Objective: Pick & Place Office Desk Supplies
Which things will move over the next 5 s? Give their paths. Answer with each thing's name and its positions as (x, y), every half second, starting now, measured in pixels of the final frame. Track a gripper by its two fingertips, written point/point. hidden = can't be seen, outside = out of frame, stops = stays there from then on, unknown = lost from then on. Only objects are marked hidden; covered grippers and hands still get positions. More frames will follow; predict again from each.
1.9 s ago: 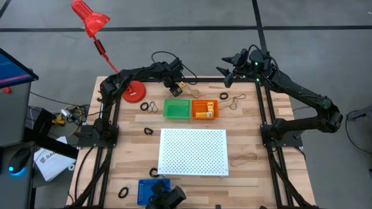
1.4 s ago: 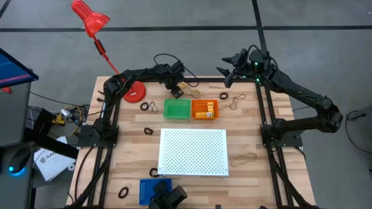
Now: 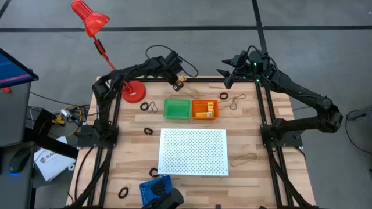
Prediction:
small yellow box: (181, 80) (189, 90) (197, 100) (199, 107) stops
black hair tie: (144, 106) (144, 106) (144, 106) (144, 106) (144, 106) hidden (144, 106) hidden hidden hidden (142, 116)
robot's left gripper: (176, 80)/(176, 80) (187, 90)/(187, 90) (195, 99)/(195, 99) (196, 98)/(197, 101) (179, 93)/(181, 99) (151, 101)/(154, 105) (143, 111)/(146, 114) (145, 105)/(149, 108) (145, 107)/(147, 108) (146, 105)/(146, 105) (145, 120)/(145, 120)

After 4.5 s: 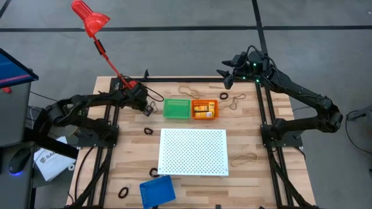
black hair tie: hidden (142, 116) (142, 146) (144, 179) (152, 187) (159, 196) (159, 196) (159, 195) stops
robot's left gripper: (146, 105)/(146, 105) (145, 120)/(145, 120) (142, 150)/(142, 150) (142, 184)/(142, 184) (156, 190)/(156, 190) (157, 191)/(156, 196) (151, 191)/(151, 192) (154, 184)/(154, 184) (156, 181)/(156, 181) (150, 175)/(150, 176) (147, 159)/(148, 162)
robot's right gripper: (216, 70)/(221, 62) (216, 70)/(221, 63) (216, 70)/(222, 64) (216, 75)/(222, 69) (215, 79)/(220, 73) (213, 85)/(217, 78) (213, 85)/(217, 79) (213, 86)/(217, 79) (213, 86)/(217, 79) (213, 87)/(218, 80) (212, 89)/(216, 82)

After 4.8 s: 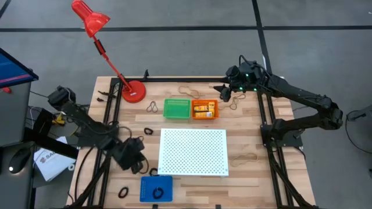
black hair tie: (154, 172) (154, 172) (154, 172) (154, 172) (154, 172) (155, 170) (156, 165) (156, 165) (156, 164) (155, 159) (151, 162)
robot's left gripper: (145, 158)/(145, 159) (148, 162)/(149, 167) (153, 165)/(153, 170) (153, 168)/(153, 173) (151, 169)/(151, 172) (153, 167)/(153, 168) (148, 157)/(148, 157) (151, 158)/(151, 162) (155, 156)/(157, 161) (156, 155)/(156, 155) (151, 156)/(151, 156)

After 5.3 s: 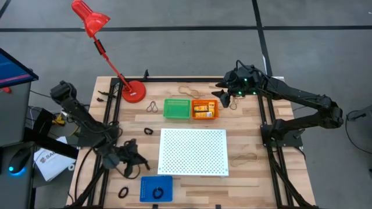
black hair tie: (147, 166) (146, 181) (151, 188) stops
black hair tie: (123, 192) (123, 192) (123, 192) (123, 192) (123, 192) (123, 192) (123, 192) (123, 192) (123, 193) (124, 185) (133, 177)
robot's left gripper: (147, 162)/(147, 162) (147, 178)/(147, 178) (153, 188)/(152, 189) (147, 186)/(145, 192) (129, 181)/(129, 184) (128, 188)/(128, 191) (129, 182)/(130, 186) (127, 183)/(127, 186) (128, 187)/(128, 190) (128, 186)/(128, 186) (138, 172)/(138, 172)

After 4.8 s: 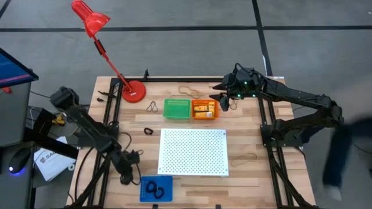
black hair tie: (125, 179) (142, 178) (152, 185) (160, 183) stops
black hair tie: (148, 131) (148, 131) (148, 131) (148, 131) (148, 131) (148, 131) (148, 131) (148, 137) (148, 151) (148, 166) (150, 179)
robot's left gripper: (131, 176)/(131, 176) (147, 176)/(147, 176) (154, 183)/(154, 183) (155, 178)/(153, 185) (152, 148)/(153, 154) (147, 132)/(150, 137) (147, 128)/(150, 134) (148, 132)/(148, 132) (146, 143)/(146, 144) (146, 166)/(146, 166) (146, 182)/(146, 182)
robot's right gripper: (209, 96)/(212, 88) (209, 96)/(212, 88) (209, 96)/(212, 88) (212, 98)/(214, 90) (228, 106)/(229, 98) (233, 104)/(233, 95) stops

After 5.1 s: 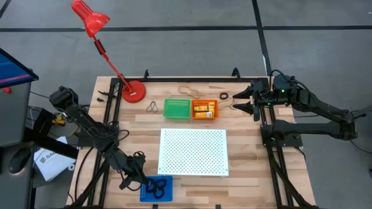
black hair tie: (224, 96) (224, 96) (224, 96) (224, 96) (224, 96) (224, 96) (224, 96) (224, 96) (224, 95) hidden (224, 106)
robot's left gripper: (147, 183)/(147, 184) (147, 185)/(146, 186) (149, 182)/(147, 187) (148, 180)/(146, 185) (149, 179)/(146, 183) (149, 179)/(146, 183) (149, 179)/(146, 183) (149, 179)/(146, 183) (149, 179)/(146, 183) (150, 177)/(147, 182) (155, 174)/(153, 179)
robot's right gripper: (232, 106)/(232, 97) (232, 106)/(232, 97) (232, 105)/(232, 97) (230, 87)/(235, 82) (232, 81)/(238, 78) (227, 92)/(232, 88) (223, 94)/(227, 89) (224, 96)/(229, 90) (227, 91)/(227, 90) (232, 78)/(232, 78) (225, 108)/(225, 108)

